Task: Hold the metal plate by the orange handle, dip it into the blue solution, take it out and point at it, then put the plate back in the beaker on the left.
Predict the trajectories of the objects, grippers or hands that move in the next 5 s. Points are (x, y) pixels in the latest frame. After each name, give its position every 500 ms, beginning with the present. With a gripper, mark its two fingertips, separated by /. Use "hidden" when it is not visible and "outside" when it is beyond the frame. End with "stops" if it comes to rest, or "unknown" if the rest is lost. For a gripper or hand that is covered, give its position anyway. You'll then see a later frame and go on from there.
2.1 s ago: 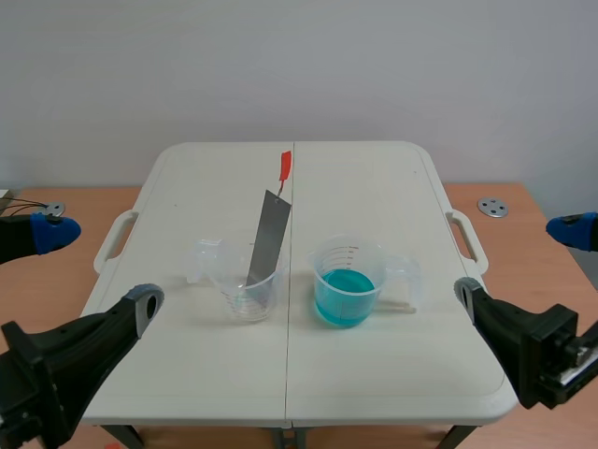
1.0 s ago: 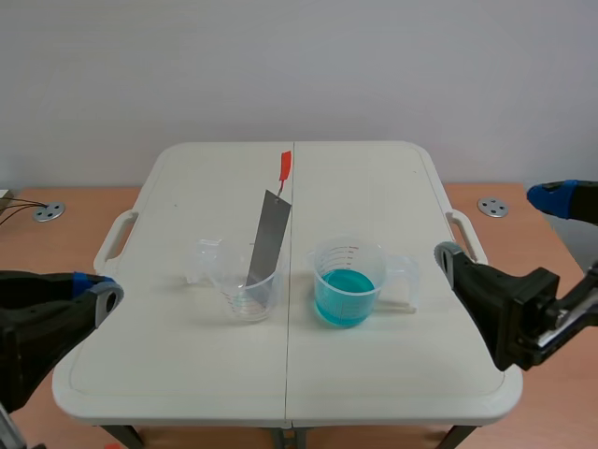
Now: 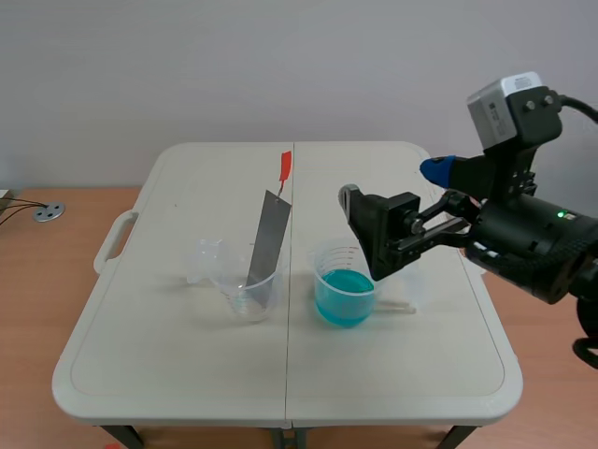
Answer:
metal plate with orange handle: (269, 238) (269, 238) (269, 238) (269, 238) (269, 238) (269, 238) (265, 237) (256, 232) (246, 223) (241, 202) (242, 168)
robot's right gripper: (350, 193)/(423, 171) (307, 172)/(377, 162) (265, 163)/(332, 160) (237, 165)/(304, 165) (230, 164)/(297, 165) (243, 165)/(287, 165) (256, 162)/(274, 162) (258, 159)/(259, 159) (228, 158)/(229, 158) (216, 134)/(218, 133) (219, 80)/(221, 79)

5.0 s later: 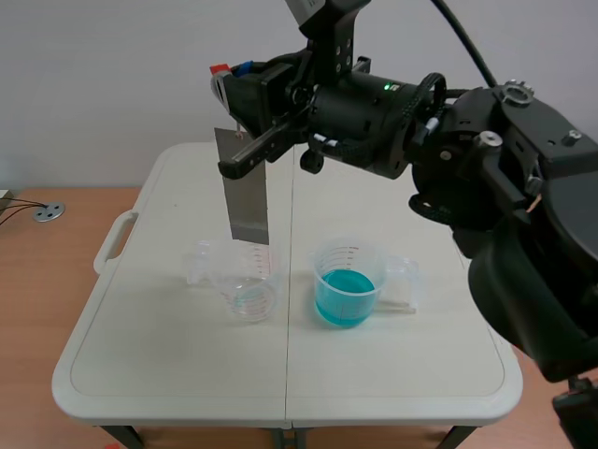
metal plate with orange handle: (242, 168) (263, 134) (330, 135) (371, 140) (375, 150) (380, 150) stops
robot's left gripper: outside outside outside outside outside (147, 308)/(147, 308) (226, 287)/(226, 287) (268, 259)/(268, 259) (290, 251)/(290, 251) (292, 246)/(292, 246) (150, 217)/(150, 217)
robot's right gripper: (219, 80)/(221, 79) (243, 30)/(245, 29) (318, 30)/(320, 29) (368, 28)/(369, 27) (385, 47)/(387, 46) stops

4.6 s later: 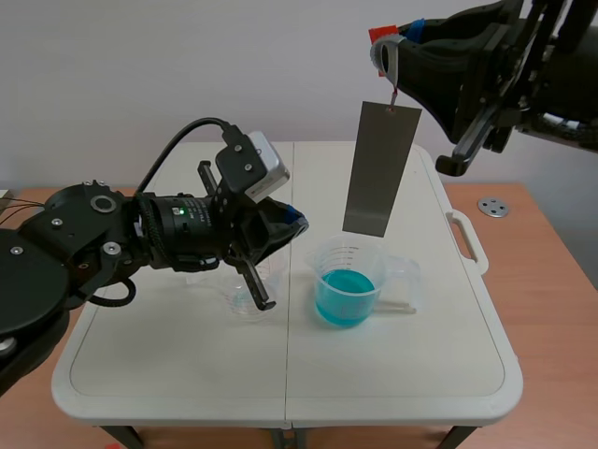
metal plate with orange handle: (381, 150) (382, 149) (379, 157) (375, 171) (370, 185) (364, 209) (357, 240) (362, 250) stops
robot's left gripper: (291, 245)/(291, 245) (90, 218)/(90, 218) outside outside outside outside outside outside outside stops
robot's right gripper: (384, 47)/(386, 45) (384, 47)/(386, 45) (384, 47)/(386, 45) (368, 59)/(369, 58) (369, 101)/(371, 100) (358, 137)/(360, 136) (358, 172)/(359, 172) (363, 186)/(364, 186) stops

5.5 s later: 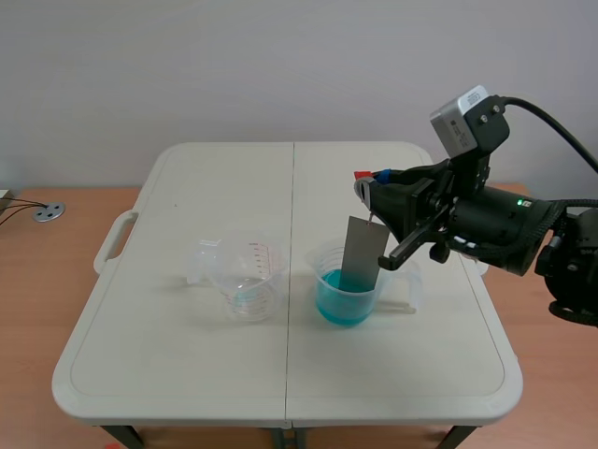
metal plate with orange handle: (363, 249) (363, 249) (357, 240) (355, 222) (359, 186) (358, 154) (356, 143) stops
robot's left gripper: outside outside outside outside outside outside outside (14, 321)/(14, 321) (163, 289)/(163, 289) (247, 265)/(247, 265) (283, 251)/(283, 251)
robot's right gripper: (363, 184)/(364, 183) (363, 183)/(364, 183) (356, 176)/(357, 175) (347, 157)/(348, 156) (359, 106)/(361, 105) (354, 52)/(356, 51) (348, 40)/(350, 39) stops

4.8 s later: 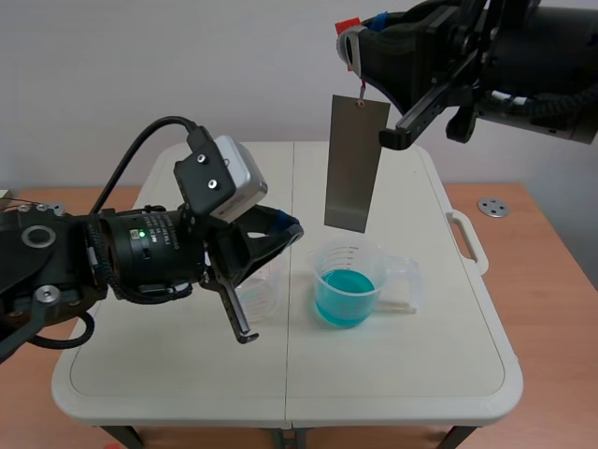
metal plate with orange handle: (354, 144) (354, 144) (354, 144) (354, 144) (353, 142) (351, 136) (309, 133) (259, 141) (222, 157) (214, 172) (212, 178)
robot's left gripper: (277, 250)/(277, 250) (282, 240)/(282, 240) (280, 241)/(280, 241) (131, 241)/(131, 241) outside outside outside outside outside outside outside
robot's right gripper: (348, 41)/(350, 40) (348, 41)/(350, 40) (348, 41)/(350, 40) (348, 41)/(350, 40) (348, 41)/(350, 40) (347, 38)/(349, 37) (293, 12)/(295, 11) (235, 42)/(237, 41) (189, 63)/(191, 62) (169, 78)/(171, 76) (173, 92)/(174, 91)

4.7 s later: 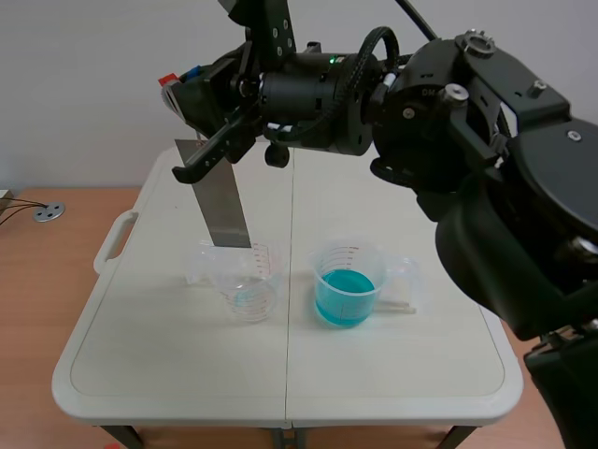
metal plate with orange handle: (211, 178) (212, 178) (220, 193) (229, 218) (239, 244) (248, 250) (257, 245) stops
robot's right gripper: (171, 91)/(173, 90) (173, 92)/(175, 90) (180, 118)/(182, 117) (199, 145)/(201, 144) (220, 184)/(222, 183) (223, 188)/(224, 187) (248, 171)/(269, 162) (231, 171)/(290, 147) (284, 170)/(352, 140) (336, 209)/(410, 170) (375, 268)/(455, 223)

